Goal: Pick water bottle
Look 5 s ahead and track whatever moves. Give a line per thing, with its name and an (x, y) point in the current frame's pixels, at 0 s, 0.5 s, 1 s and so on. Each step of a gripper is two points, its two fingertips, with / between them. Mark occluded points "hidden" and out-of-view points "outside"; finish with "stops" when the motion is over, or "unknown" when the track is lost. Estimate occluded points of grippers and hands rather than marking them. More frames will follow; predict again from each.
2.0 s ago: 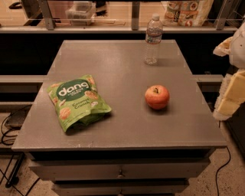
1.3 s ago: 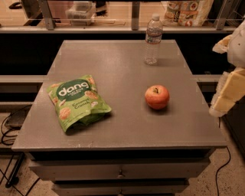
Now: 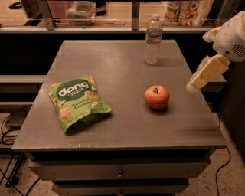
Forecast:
clear plastic water bottle: (154, 40) (154, 40) (154, 40) (154, 40) (154, 40) (148, 41) (133, 46) (120, 48) (121, 49) (122, 51) (123, 52)
robot gripper: (190, 88)/(204, 37) (177, 79)/(196, 33) (164, 70)/(188, 29) (155, 59)/(182, 29) (146, 52)/(172, 29) (139, 46)/(159, 30) (132, 38)/(140, 30) (140, 33)/(141, 29) (142, 33)/(142, 30) (141, 36)/(144, 29) (137, 42)/(148, 24)

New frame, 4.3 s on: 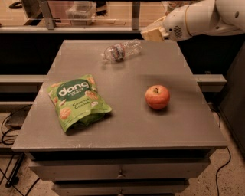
clear plastic water bottle: (122, 51) (123, 52) (124, 53) (124, 54) (124, 54) (124, 54) (123, 53) (122, 53) (114, 52) (113, 52) (110, 46)
robot gripper: (142, 34)/(143, 31) (138, 40)/(147, 26) (135, 46)/(151, 20) (129, 49)/(151, 16) (120, 49)/(144, 19) (118, 52)/(138, 28) (118, 55)/(135, 35) (120, 59)/(134, 40) (124, 59)/(131, 46) (126, 57)/(131, 45) (125, 51)/(130, 40)

